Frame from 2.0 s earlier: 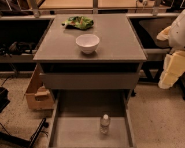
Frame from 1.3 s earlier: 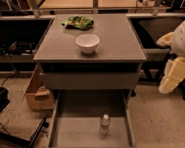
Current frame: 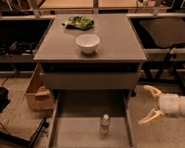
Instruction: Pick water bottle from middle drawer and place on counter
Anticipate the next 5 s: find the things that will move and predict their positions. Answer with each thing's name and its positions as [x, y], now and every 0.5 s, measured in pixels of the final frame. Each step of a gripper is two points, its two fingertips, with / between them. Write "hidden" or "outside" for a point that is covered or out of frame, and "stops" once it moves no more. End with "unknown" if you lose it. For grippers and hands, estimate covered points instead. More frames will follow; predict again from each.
clear plastic water bottle: [105, 124] [105, 124] [105, 124] [105, 124] [105, 124] [105, 124] [105, 124] [109, 121] [114, 114] [120, 88] [122, 57]
robot gripper with yellow fingers: [144, 86]/[139, 123] [139, 91]/[134, 126] [136, 92]/[132, 127] [122, 102]/[117, 133] [111, 108]/[104, 135] [107, 109]/[101, 132] [103, 113]/[100, 128] [107, 113]/[104, 123] [113, 106]/[110, 115] [120, 79]/[115, 89] [122, 48]/[116, 57]

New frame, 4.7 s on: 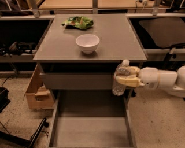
clear plastic water bottle: [121, 78] [123, 47] [121, 26] [118, 17] [116, 19] [117, 17] [118, 15] [118, 14] [117, 15] [116, 17] [115, 21]
robot gripper with yellow fingers: [121, 69]/[116, 78] [123, 38]/[116, 46] [121, 19]/[114, 26] [118, 11]/[111, 16] [116, 12]/[110, 17] [117, 11]/[110, 16] [118, 10]/[111, 14] [118, 8]/[111, 12] [117, 9]/[111, 13] [116, 11]/[110, 15] [115, 15]/[108, 19]

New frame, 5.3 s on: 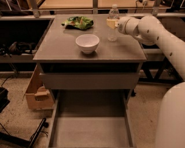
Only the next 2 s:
robot gripper with yellow fingers: [114, 17]/[107, 22] [114, 17]/[107, 22] [114, 16]/[106, 22] [118, 15]/[102, 25] [119, 14]/[99, 26]

